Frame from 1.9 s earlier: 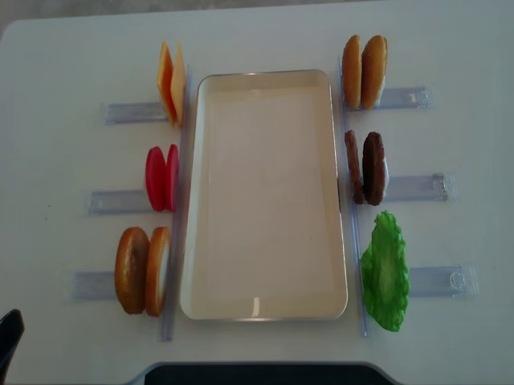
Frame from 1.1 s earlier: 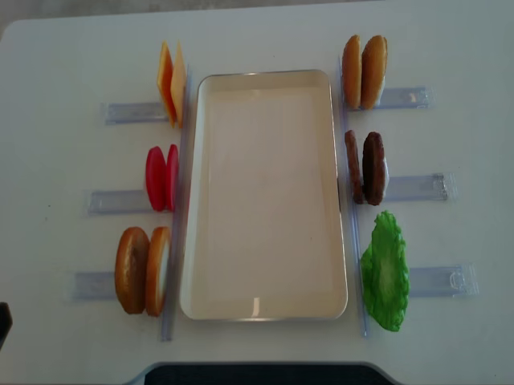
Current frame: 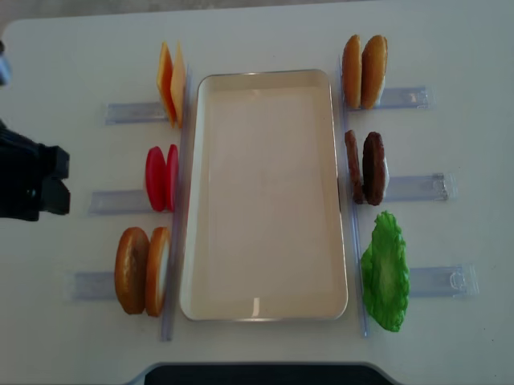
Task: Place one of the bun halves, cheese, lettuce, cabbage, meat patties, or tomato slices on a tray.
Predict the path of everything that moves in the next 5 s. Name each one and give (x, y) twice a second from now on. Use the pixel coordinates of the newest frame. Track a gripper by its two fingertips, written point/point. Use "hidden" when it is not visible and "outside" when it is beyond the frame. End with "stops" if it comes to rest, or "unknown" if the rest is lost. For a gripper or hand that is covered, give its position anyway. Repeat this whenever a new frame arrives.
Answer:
black robot gripper: (66, 213)/(35, 220) (71, 208)/(41, 214) (137, 222)/(106, 225) (158, 236)/(127, 237) (164, 246)/(130, 248) (175, 256)/(138, 255) (180, 261)/(143, 259) (183, 265)/(146, 261) (177, 277)/(141, 273) (169, 278)/(146, 274) (160, 274)/(142, 270)

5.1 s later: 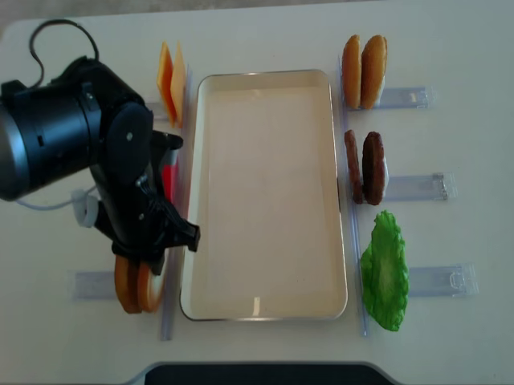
bun half with white cut face: (153, 268) (156, 198) (158, 197) (202, 183) (247, 169) (273, 173) (275, 199) (278, 225) (272, 227) (269, 226) (267, 225)
black robot gripper: (158, 274)/(140, 269) (158, 203)/(140, 198) (160, 201)/(142, 196) (202, 186)/(188, 185) (244, 171)/(234, 174) (269, 174)/(261, 179) (272, 199)/(264, 203) (275, 224)/(267, 227) (270, 226)/(263, 229) (268, 225)/(260, 228) (266, 224)/(258, 228)

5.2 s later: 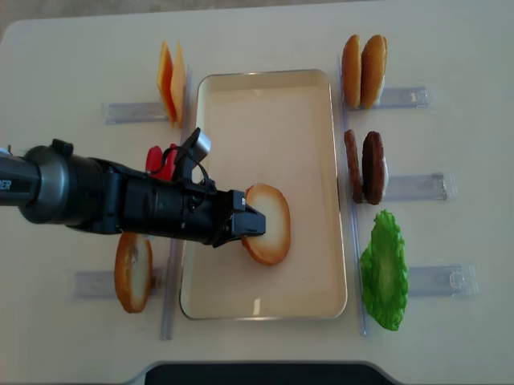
bun half with white cut face: (266, 225) (265, 225) (264, 226) (263, 227) (262, 229) (261, 230) (260, 230) (259, 231) (257, 233) stops
black robot gripper: (265, 224)/(258, 228) (266, 223)/(257, 229) (266, 222)/(256, 230) (270, 220)/(254, 234) (271, 220)/(253, 237) (268, 222)/(249, 239) (263, 224)/(244, 241) (248, 218)/(228, 232) (226, 207)/(201, 213) (203, 195)/(175, 194) (151, 193)/(117, 192)

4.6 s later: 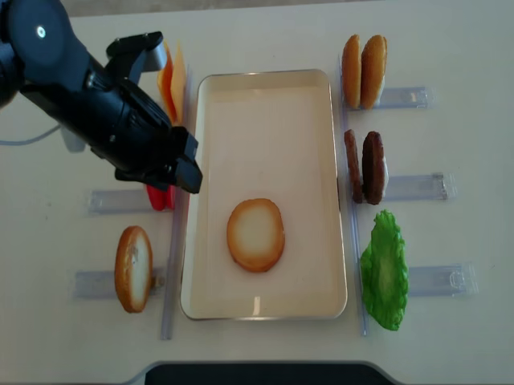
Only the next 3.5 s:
black robot gripper: (197, 192)/(167, 188) (133, 194)/(98, 194) (74, 195)/(35, 198) (58, 244)/(22, 247) (15, 323)/(3, 326) (20, 375)/(0, 380) outside outside

